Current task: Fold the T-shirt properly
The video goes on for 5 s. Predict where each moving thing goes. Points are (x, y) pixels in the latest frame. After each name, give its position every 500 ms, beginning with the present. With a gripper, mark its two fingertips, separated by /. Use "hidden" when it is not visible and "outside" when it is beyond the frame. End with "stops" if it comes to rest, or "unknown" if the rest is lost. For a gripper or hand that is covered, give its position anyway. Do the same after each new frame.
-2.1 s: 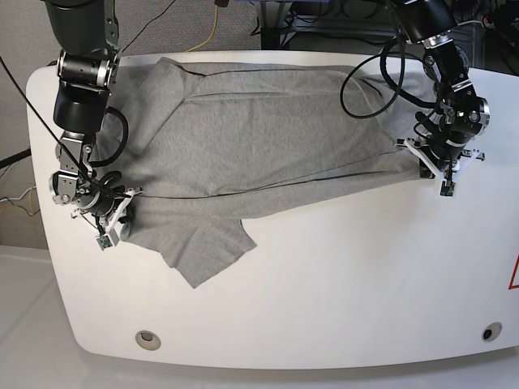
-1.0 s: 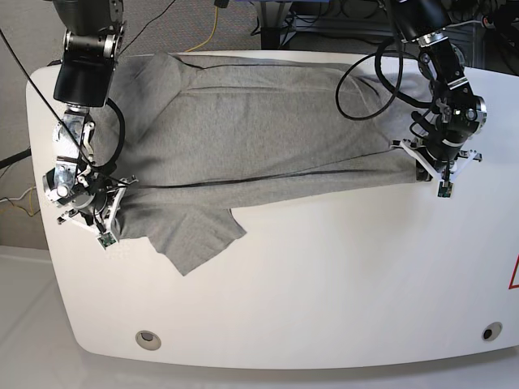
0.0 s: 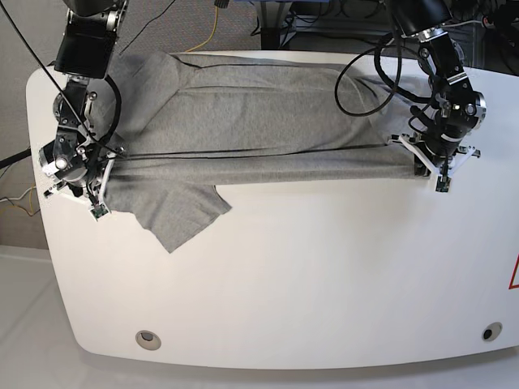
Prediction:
grey T-shirt: (235, 129) (234, 124) (234, 119) (232, 114) (231, 108) stops
robot's left gripper: (425, 178)/(423, 177) (422, 169)/(420, 169) (420, 159)/(418, 158) (420, 148)/(419, 148) (420, 140)/(418, 140) (414, 134)/(412, 134) (412, 135)/(410, 134) (412, 135)/(410, 134) (412, 135)/(410, 134) (424, 137)/(403, 134) (429, 138)/(399, 134)
robot's right gripper: (95, 187)/(93, 188) (86, 172)/(83, 173) (88, 152)/(85, 153) (89, 135)/(86, 136) (91, 123)/(89, 124) (99, 122)/(96, 123) (104, 126)/(101, 127) (106, 128)/(103, 128) (106, 127)/(104, 128) (111, 126)/(92, 131) (116, 127)/(92, 134)

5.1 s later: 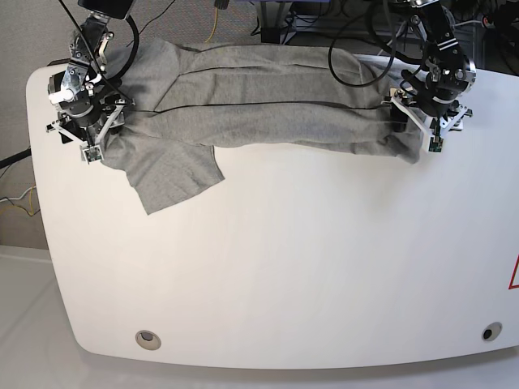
robot's left gripper: (430, 137)/(400, 133) (435, 141)/(405, 137) (438, 141)/(408, 137) (443, 148)/(412, 144) (446, 138)/(415, 134) (433, 123)/(410, 119) (417, 119)/(416, 119) (417, 118)/(416, 118) (413, 117)/(412, 117) (407, 128)/(406, 128) (402, 148)/(401, 147)
robot's right gripper: (117, 127)/(93, 134) (110, 129)/(85, 137) (98, 151)/(73, 160) (76, 162)/(49, 171) (79, 131)/(54, 141) (102, 111)/(80, 120) (93, 115)/(92, 115) (101, 109)/(100, 109) (116, 99)/(115, 100) (120, 110)/(119, 110) (121, 117)/(120, 117)

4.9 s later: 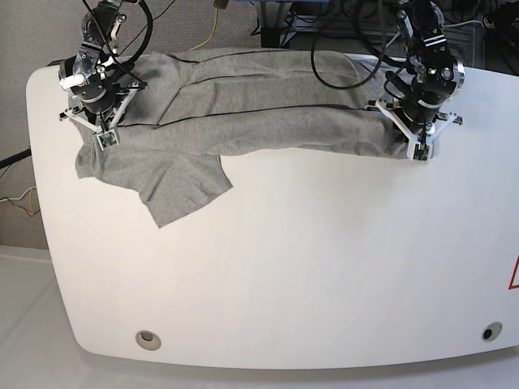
grey T-shirt: (231, 116) (231, 116) (232, 115) (233, 120) (234, 126) (238, 139) (241, 148) (245, 153) (246, 154) (245, 151) (245, 148)
robot's left gripper: (402, 142)/(401, 141) (401, 139)/(400, 139) (400, 119)/(399, 119) (394, 129)/(393, 128) (392, 139)/(391, 139) (393, 146)/(392, 146) (403, 153)/(403, 153) (410, 159)/(410, 159) (411, 159)/(410, 159) (427, 157)/(400, 155) (431, 163)/(402, 159)
robot's right gripper: (120, 116)/(119, 116) (121, 117)/(120, 117) (121, 117)/(120, 117) (121, 117)/(120, 117) (121, 118)/(120, 118) (124, 135)/(123, 135) (128, 148)/(127, 148) stops

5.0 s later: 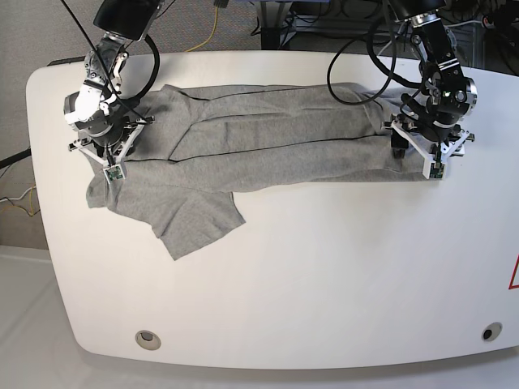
robot's left gripper: (431, 162)/(402, 159) (432, 162)/(403, 159) (434, 164)/(404, 161) (443, 169)/(412, 165) (440, 147)/(409, 143) (439, 135)/(409, 130) (434, 137)/(419, 134) (428, 138)/(416, 135) stops
robot's right gripper: (128, 151)/(127, 151) (122, 153)/(105, 159) (120, 151)/(99, 158) (104, 154)/(82, 162) (89, 137)/(72, 141) (74, 128)/(64, 130) (108, 185)/(97, 189) (137, 216)/(122, 224) (170, 227)/(140, 245) (195, 232)/(168, 248) (208, 233)/(182, 246)

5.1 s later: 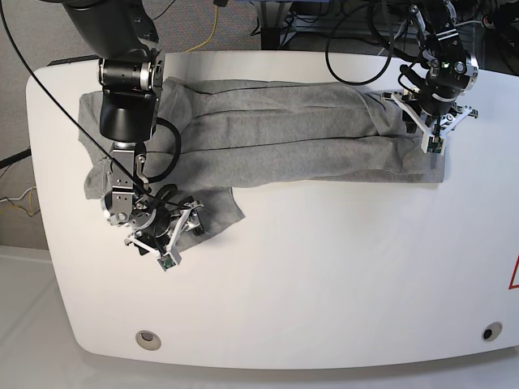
grey T-shirt: (243, 145) (243, 145) (243, 145) (243, 145) (242, 146) (242, 146) (241, 146) (243, 143) (245, 139) (247, 136) (249, 134)
robot's right gripper: (202, 234)/(176, 246) (195, 244)/(169, 255) (184, 241)/(158, 252) (187, 229)/(161, 239) (179, 232)/(171, 235) (176, 231)/(173, 232) (163, 227)/(161, 228) (158, 207)/(155, 208) (150, 196)/(148, 198) (139, 197)/(137, 198) (133, 174)/(130, 176)

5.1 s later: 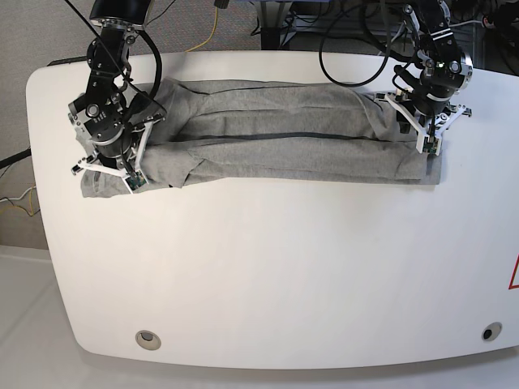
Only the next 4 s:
robot's left gripper: (418, 137)/(406, 135) (419, 141)/(407, 139) (417, 141)/(405, 139) (417, 140)/(405, 138) (417, 139)/(405, 137) (417, 139)/(405, 137) (421, 135)/(409, 133) (433, 139)/(421, 137) (434, 140)/(422, 139)
robot's right gripper: (131, 168)/(128, 169) (129, 144)/(126, 145) (138, 142)/(135, 143) (147, 130)/(144, 132) (146, 125)/(115, 139) (124, 137)/(94, 149) (100, 133)/(70, 143) (83, 129)/(53, 139) (92, 135)/(62, 145)

